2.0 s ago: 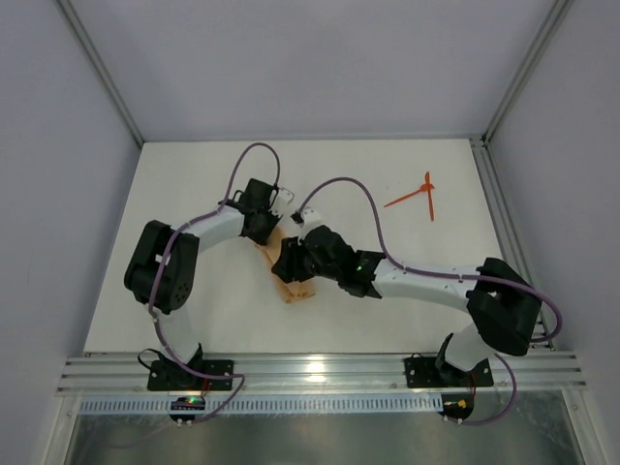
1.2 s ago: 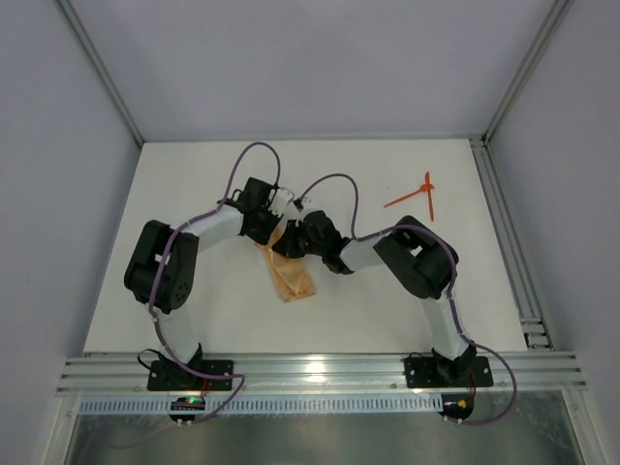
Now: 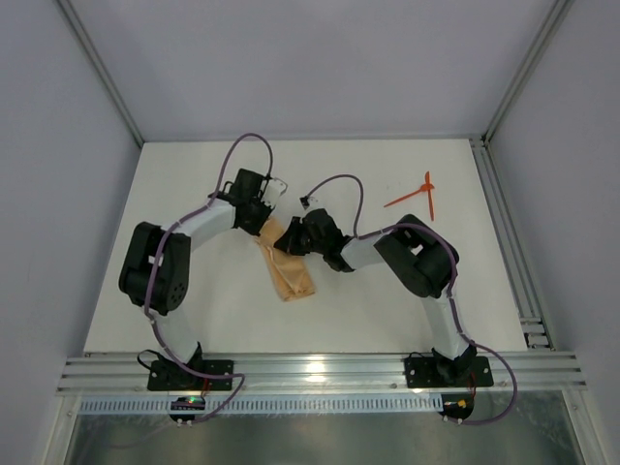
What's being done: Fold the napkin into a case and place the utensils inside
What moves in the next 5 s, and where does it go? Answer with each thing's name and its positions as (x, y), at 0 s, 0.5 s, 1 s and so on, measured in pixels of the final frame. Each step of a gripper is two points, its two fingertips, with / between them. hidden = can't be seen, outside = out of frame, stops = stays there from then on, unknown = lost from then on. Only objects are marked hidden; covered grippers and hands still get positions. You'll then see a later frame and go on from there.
peach cloth napkin: (285, 262) (285, 262) (285, 262) (286, 260) (287, 259) (295, 253) (301, 248) (299, 248) stops
robot's left gripper: (257, 229)/(258, 230) (262, 233)/(262, 233) (259, 232)/(266, 236) (254, 236)/(260, 238) (259, 237)/(259, 237) (264, 239)/(264, 239) (267, 238)/(267, 238) (264, 235)/(272, 240) (256, 229)/(262, 232) (259, 236)/(259, 236) (259, 237)/(259, 237)
robot's right gripper: (276, 245)/(277, 245) (272, 240)/(272, 240) (266, 237)/(267, 237) (266, 237)/(267, 237) (264, 236)/(267, 237) (264, 230)/(272, 234) (265, 231)/(270, 233) (266, 235)/(266, 235) stops

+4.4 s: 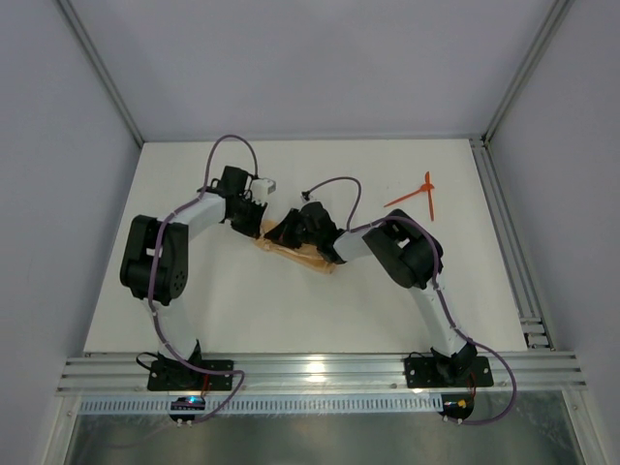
robot's left gripper: (259, 236)/(259, 236) (259, 238)/(259, 238) (264, 233)/(264, 233) (260, 229)/(263, 231) (245, 223)/(255, 228) (248, 243)/(252, 245) (249, 239)/(249, 239) (247, 235)/(250, 236) (250, 234)/(250, 234) (249, 231)/(249, 231) (255, 232)/(255, 232)
robot's right gripper: (266, 237)/(267, 237) (266, 238)/(266, 238) (260, 237)/(261, 237) (259, 235)/(260, 236) (259, 236)/(259, 236) (259, 235)/(260, 236) (259, 235)/(259, 236) (259, 236)/(259, 236) (252, 232)/(253, 233) stops

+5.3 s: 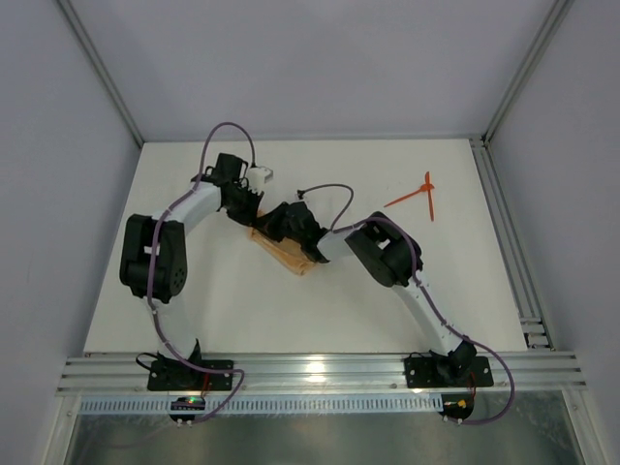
robot's right gripper: (251, 224)/(252, 225) (257, 225)/(262, 229) (259, 227)/(260, 228) (259, 225)/(259, 225) (261, 223)/(262, 224) (258, 226)/(263, 227) (289, 231)/(305, 226) (305, 260)/(319, 248) (314, 264)/(320, 258) (316, 260)/(316, 260) (290, 271)/(290, 271)

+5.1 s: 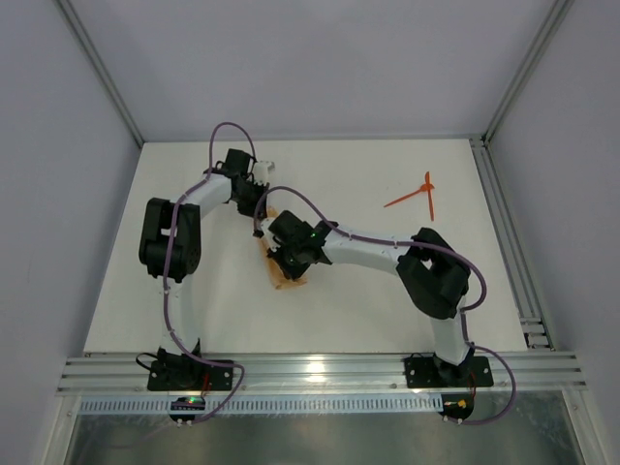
peach cloth napkin: (279, 249) (276, 250) (274, 250) (273, 248) (273, 248) (273, 247) (271, 248) (269, 250) (264, 250) (265, 249) (308, 251)
robot's left gripper: (267, 221)/(267, 221) (267, 221)/(270, 221) (253, 216)/(265, 219) (242, 241)/(265, 243) (262, 246)/(265, 246) (264, 246)/(264, 246) (263, 247)/(263, 247) (261, 248)/(261, 248) (257, 248)/(257, 248) (255, 248)/(258, 248) (232, 240)/(242, 241)
robot's right gripper: (287, 277)/(287, 277) (279, 284)/(279, 284) (277, 284)/(278, 283) (273, 282)/(273, 282) (272, 282)/(272, 281) (263, 268)/(286, 248) (295, 217)/(310, 216) (277, 239)/(286, 243) (262, 244)/(269, 249) (267, 248)/(268, 249) (293, 249)/(294, 249)

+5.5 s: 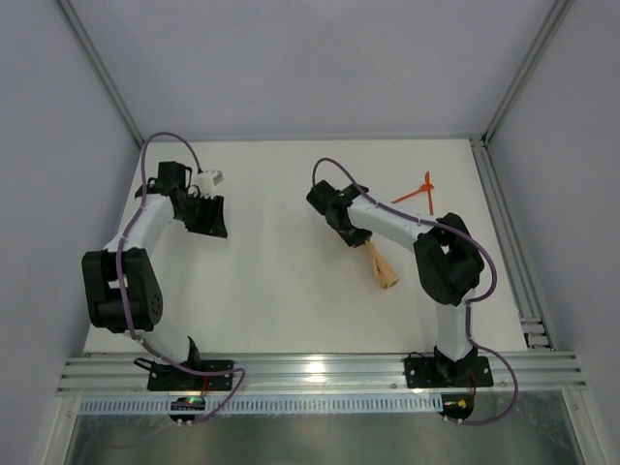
peach cloth napkin: (372, 254) (347, 258) (331, 265) (332, 266) (327, 266) (327, 263) stops
orange plastic fork: (411, 195) (411, 195) (411, 195) (411, 195) (411, 195) (411, 195) (411, 195) (411, 195) (410, 194) (404, 190) (359, 187)
robot's left gripper: (216, 234)/(227, 235) (206, 231)/(217, 233) (202, 231)/(213, 232) (204, 220)/(216, 221) (282, 223)/(294, 231) (290, 227)/(302, 236) (288, 224)/(301, 232) (287, 211)/(300, 220) (285, 215)/(299, 224) stops
robot's right gripper: (366, 241)/(367, 240) (341, 261)/(341, 259) (318, 271)/(324, 261) (284, 272)/(298, 261) (342, 295)/(346, 295) (342, 278)/(347, 278) (396, 181)/(418, 186) (419, 194)/(433, 198) (408, 189)/(419, 195) (414, 191)/(414, 191) (415, 191)/(415, 191)

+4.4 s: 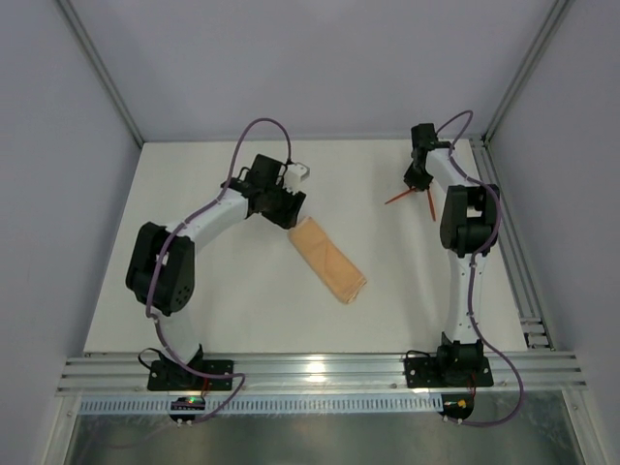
orange plastic fork: (410, 191) (365, 187) (319, 184) (285, 197) (268, 236) (250, 275) (243, 290) (239, 296) (241, 298) (286, 276) (339, 269)
robot's left gripper: (282, 216)/(296, 224) (285, 217)/(298, 226) (284, 208)/(298, 230) (278, 210)/(287, 221) (268, 216)/(268, 216) (221, 263)/(221, 263) (221, 270)/(220, 270) (219, 274)/(219, 274) (217, 273)/(217, 273) (223, 242)/(216, 276) (246, 234)/(258, 253)
robot's right gripper: (412, 190)/(416, 192) (416, 195)/(416, 195) (338, 163)/(338, 163) (288, 180)/(288, 180) (287, 205)/(305, 200) (340, 212)/(359, 199) (252, 289)/(263, 277) (231, 305)/(241, 294) (236, 306)/(236, 306) (287, 274)/(288, 273) (358, 267)/(358, 266)

